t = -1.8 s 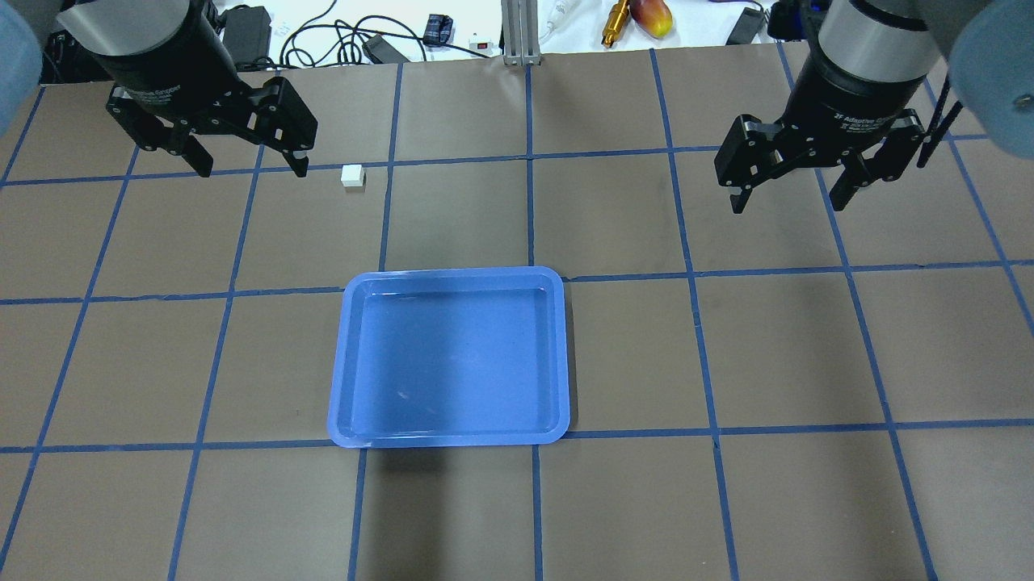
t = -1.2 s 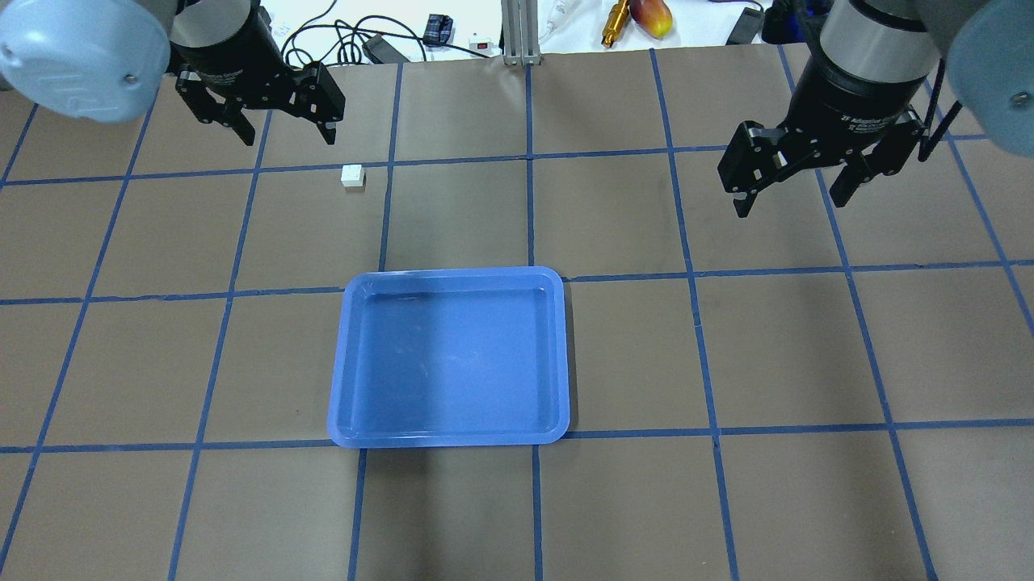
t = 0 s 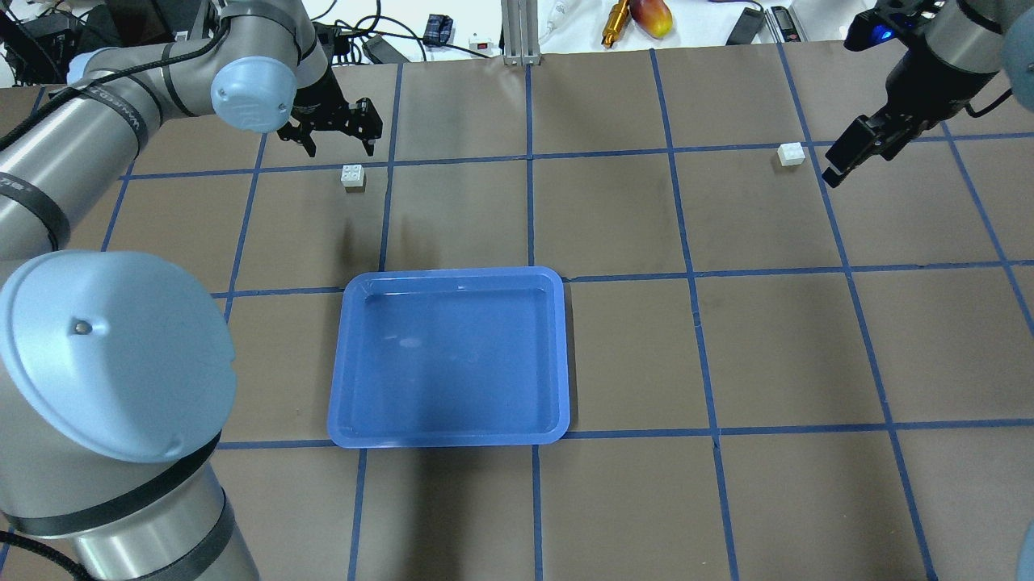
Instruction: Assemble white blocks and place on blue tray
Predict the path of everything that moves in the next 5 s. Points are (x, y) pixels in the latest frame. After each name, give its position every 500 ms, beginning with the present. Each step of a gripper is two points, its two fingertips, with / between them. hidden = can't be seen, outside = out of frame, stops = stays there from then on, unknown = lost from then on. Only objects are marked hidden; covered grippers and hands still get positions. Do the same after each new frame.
white block: (352, 176) (352, 176) (353, 172) (355, 171) (361, 189) (388, 238) (415, 287) (440, 332) (441, 344) (443, 353) (445, 362)
robot's left gripper: (316, 153)/(369, 151) (331, 173)/(381, 172) (348, 174)/(377, 173) (345, 166)/(364, 165) (350, 194)/(371, 193) (389, 264)/(412, 262) (432, 317)/(455, 316) (429, 331)/(451, 330) (430, 343)/(452, 342) (430, 362)/(454, 361) (422, 362)/(467, 359)
robot's right gripper: (829, 182)/(880, 157) (834, 173)/(870, 145) (834, 171)/(858, 138) (831, 160)/(842, 117) (824, 168)/(826, 125) (822, 170)/(818, 126) (816, 176)/(807, 131) (805, 178)/(797, 134) (802, 175)/(794, 136) (793, 168)/(789, 147) (794, 164)/(790, 147)

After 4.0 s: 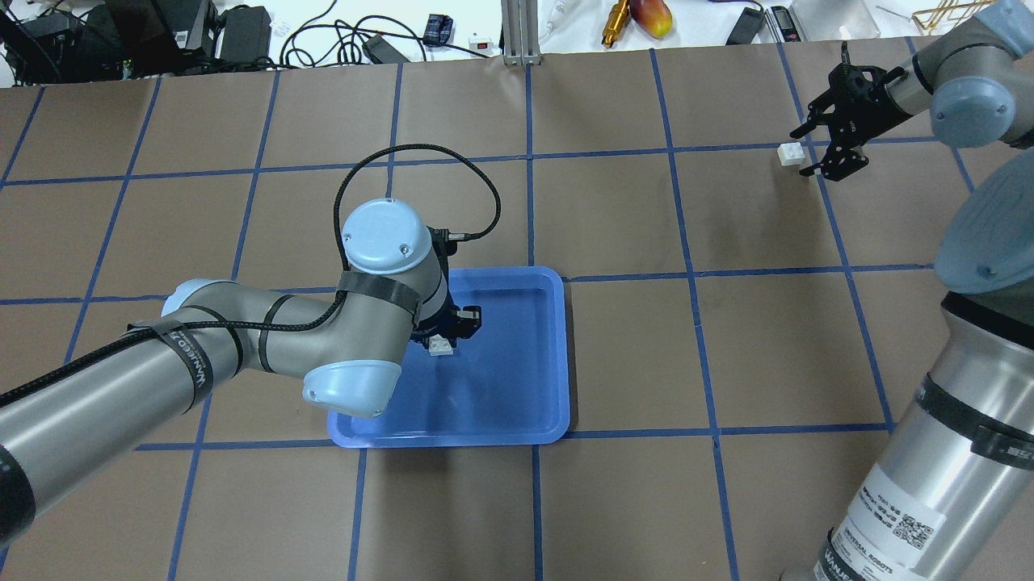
white block: (441, 344) (443, 353) (445, 362) stops
white block: (790, 155) (787, 150) (785, 144) (748, 146) (679, 155) (612, 166) (576, 237) (543, 290) (514, 313) (486, 335) (481, 345)
robot's left gripper: (430, 343)/(452, 342) (430, 362)/(454, 360) (422, 362)/(466, 359) (397, 329)/(457, 325) (350, 303)/(410, 300) (354, 324)/(412, 318) (364, 321)/(419, 316) (368, 323)/(419, 321) (392, 334)/(408, 332) (421, 349)/(422, 349) (426, 357)/(426, 357)
robot's right gripper: (802, 175)/(794, 136) (793, 168)/(789, 146) (794, 164)/(790, 148) (767, 138)/(764, 121) (689, 144)/(686, 128) (613, 184)/(612, 166) (578, 263)/(580, 243) (543, 311)/(544, 290) (503, 344)/(504, 322) (487, 352)/(488, 329) (486, 355)/(487, 333)

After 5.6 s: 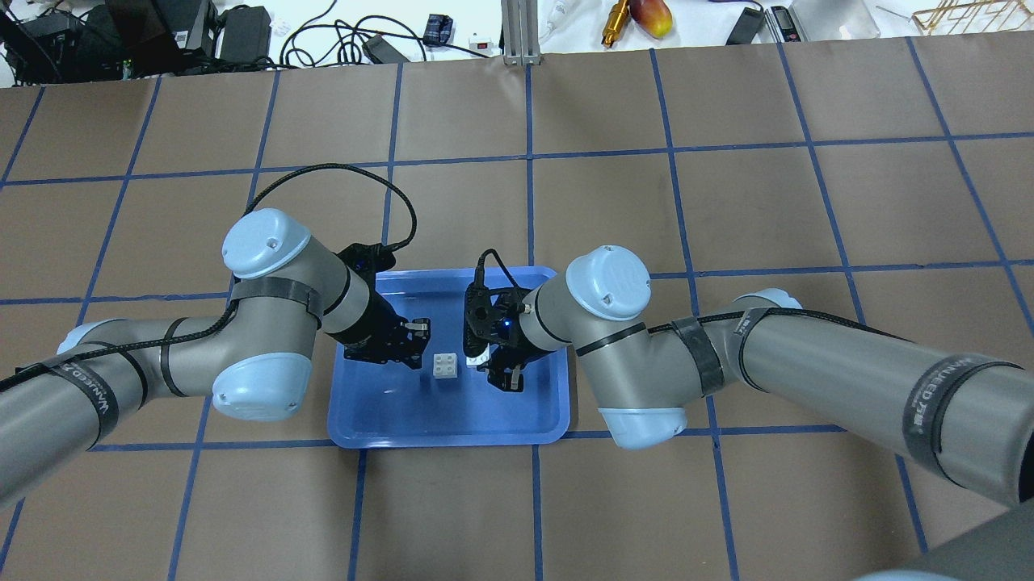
robot's left gripper: (419, 364)/(419, 364) (428, 368)/(428, 368) (429, 369)/(430, 369) (430, 369)/(430, 369) (430, 369)/(430, 369) (430, 369)/(430, 369) (430, 369)/(430, 369) (431, 369)/(431, 369) (431, 368)/(432, 368) (420, 326)/(420, 326) (373, 265)/(374, 265)
robot's right gripper: (482, 368)/(482, 346) (478, 375)/(478, 353) (473, 380)/(473, 358) (471, 381)/(472, 359) (471, 380)/(472, 358) (463, 389)/(465, 358) (463, 397)/(469, 340) (472, 375)/(487, 321) (527, 316)/(554, 269) (590, 248)/(634, 223) (676, 206)/(738, 194)

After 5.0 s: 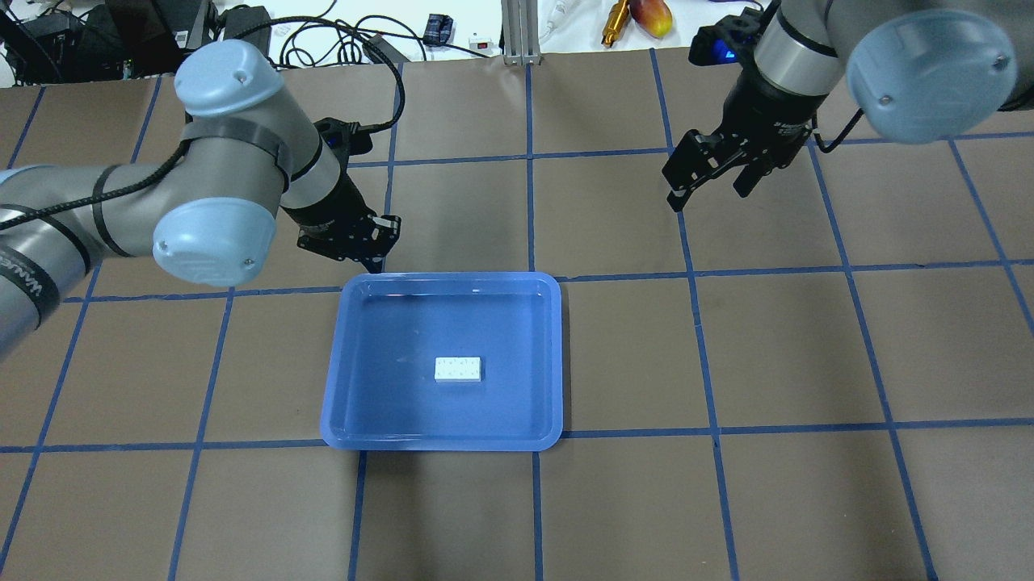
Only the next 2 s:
robot's left gripper: (379, 270)/(380, 270) (318, 230)/(319, 230) (276, 216)/(311, 220) (252, 210)/(327, 218) (252, 216)/(328, 224)
robot's right gripper: (671, 209)/(731, 196) (698, 198)/(769, 194) (718, 192)/(799, 201) (731, 191)/(817, 200) (735, 190)/(822, 199)

